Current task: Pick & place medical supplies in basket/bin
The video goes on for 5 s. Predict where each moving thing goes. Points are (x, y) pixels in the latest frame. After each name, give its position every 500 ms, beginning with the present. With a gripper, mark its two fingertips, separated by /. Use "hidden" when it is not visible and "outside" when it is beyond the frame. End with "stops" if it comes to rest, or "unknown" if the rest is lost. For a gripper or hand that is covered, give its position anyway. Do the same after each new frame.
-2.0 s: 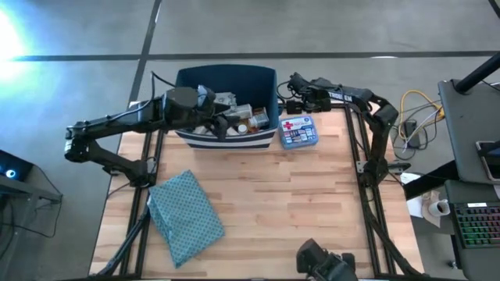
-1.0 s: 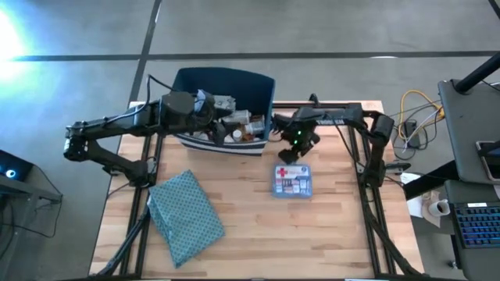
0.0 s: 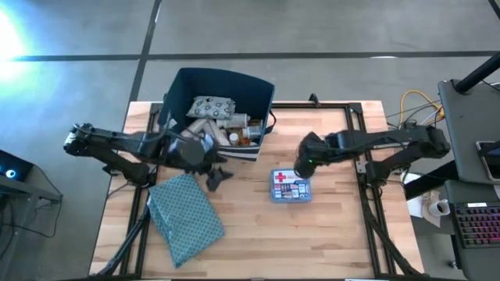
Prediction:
blue first aid kit box: (291, 186) (291, 186) (291, 186) (291, 186) (287, 185) (283, 185) (281, 185) (281, 185) (270, 195) (253, 211) (249, 214)
robot's left gripper: (227, 161)/(234, 173) (223, 167)/(231, 178) (234, 140)/(243, 148) (237, 179)/(241, 189) (234, 187)/(242, 194) (258, 188)/(265, 197) (257, 185)/(265, 194) (254, 193)/(262, 201) (253, 197)/(262, 204) (246, 189)/(255, 195) (228, 205)/(237, 212)
robot's right gripper: (304, 161)/(311, 154) (315, 178)/(322, 170) (316, 182)/(323, 175) (311, 204)/(317, 198) (306, 190)/(314, 187) (299, 189)/(309, 189) (297, 181)/(305, 181) (291, 173)/(300, 171) (280, 185)/(288, 181) (262, 208)/(267, 200) (265, 205)/(271, 197)

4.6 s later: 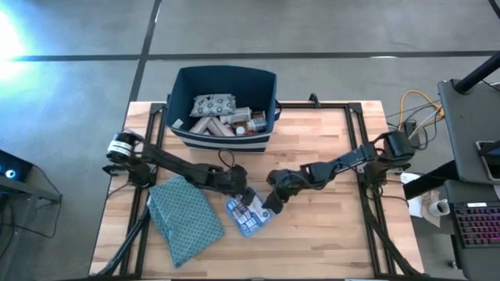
blue first aid kit box: (249, 214) (249, 214) (249, 214) (247, 211) (243, 205) (240, 199) (242, 156) (250, 86) (249, 115) (248, 127) (248, 127)
robot's left gripper: (245, 189)/(254, 195) (224, 213)/(233, 220) (234, 224)/(244, 231) (234, 225)/(244, 231) (237, 217)/(247, 223) (238, 212)/(248, 219) (230, 184)/(239, 191) (220, 157)/(230, 169) (221, 159)/(230, 171) (230, 152)/(237, 167) (243, 145)/(239, 162)
robot's right gripper: (261, 207)/(266, 199) (264, 205)/(270, 197) (260, 213)/(265, 207) (256, 214)/(260, 207) (250, 221)/(254, 212) (246, 210)/(249, 202) (251, 168)/(255, 161) (253, 101)/(259, 96) (241, 93)/(250, 84) (265, 99)/(272, 87) (300, 143)/(300, 129)

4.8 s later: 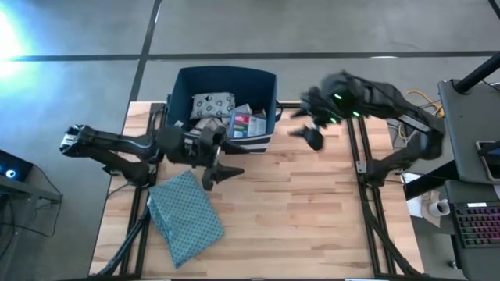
robot's left gripper: (249, 153)/(246, 169) (219, 136)/(215, 152) (194, 145)/(187, 159) (190, 157)/(182, 170) (193, 166)/(184, 178) (198, 170)/(192, 182) (201, 172)/(195, 184) (198, 171)/(191, 183) (197, 171)/(191, 182) (202, 174)/(197, 185) (205, 178)/(201, 189)
robot's right gripper: (288, 132)/(289, 117) (322, 146)/(319, 132) (329, 159)/(325, 146) (331, 181)/(321, 167) (330, 184)/(320, 172) (329, 184)/(320, 172) (329, 184)/(320, 172) (332, 183)/(322, 171) (332, 183)/(322, 171) (332, 183)/(322, 171) (337, 193)/(325, 181)

